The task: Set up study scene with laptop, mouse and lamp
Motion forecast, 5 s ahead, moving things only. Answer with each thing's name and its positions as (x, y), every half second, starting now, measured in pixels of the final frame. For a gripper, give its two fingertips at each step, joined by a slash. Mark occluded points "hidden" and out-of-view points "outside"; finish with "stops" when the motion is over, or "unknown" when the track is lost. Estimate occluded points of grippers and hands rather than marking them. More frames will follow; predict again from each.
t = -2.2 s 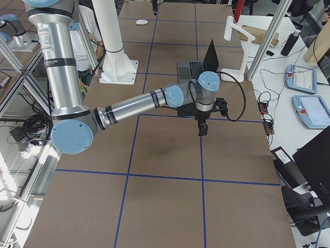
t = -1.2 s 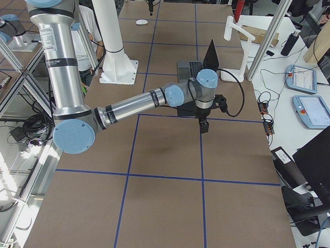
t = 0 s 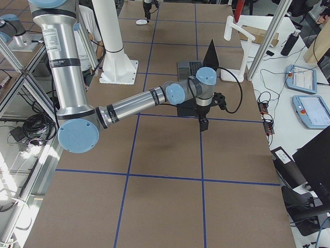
white computer mouse: (142, 22) (142, 22) (142, 22) (142, 22) (142, 22) (142, 22) (144, 25) (149, 30) (155, 37) (165, 47) (174, 64)
robot's left gripper: (144, 16)/(146, 21) (142, 16)/(144, 22) (141, 17)/(142, 22) (140, 18)/(141, 24) (139, 19)/(140, 24) (139, 20)/(140, 23) (138, 22)/(139, 24) (142, 27)/(142, 29) (154, 35)/(154, 37) (163, 46)/(162, 48) (173, 62)/(172, 66)

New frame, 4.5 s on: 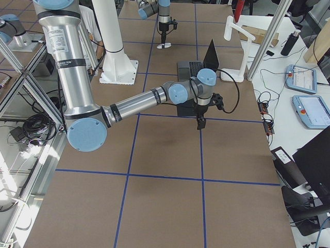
white computer mouse: (164, 46) (173, 63) (182, 78) hidden hidden hidden hidden hidden hidden hidden hidden
robot's left gripper: (162, 45)/(162, 47) (172, 61)/(171, 64) (181, 77)/(181, 82) (185, 88)/(184, 94) (184, 92)/(184, 98) (184, 93)/(184, 99) (184, 93)/(184, 99) (184, 93)/(184, 99) (185, 92)/(185, 99) (188, 87)/(189, 94) (190, 65)/(190, 71)

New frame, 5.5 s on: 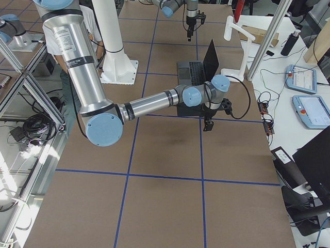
robot's left gripper: (190, 34)/(188, 40) (190, 10)/(187, 15) outside/(186, 3) outside/(184, 2) outside/(183, 1) outside/(183, 1) outside stops
robot's right gripper: (202, 118)/(205, 131) (202, 116)/(206, 129) (202, 117)/(205, 130) (198, 121)/(202, 134) (196, 124)/(200, 138) (194, 128)/(197, 142) (190, 133)/(193, 148) (190, 133)/(193, 148) (190, 132)/(192, 147) (190, 131)/(192, 146) (186, 137)/(188, 152)

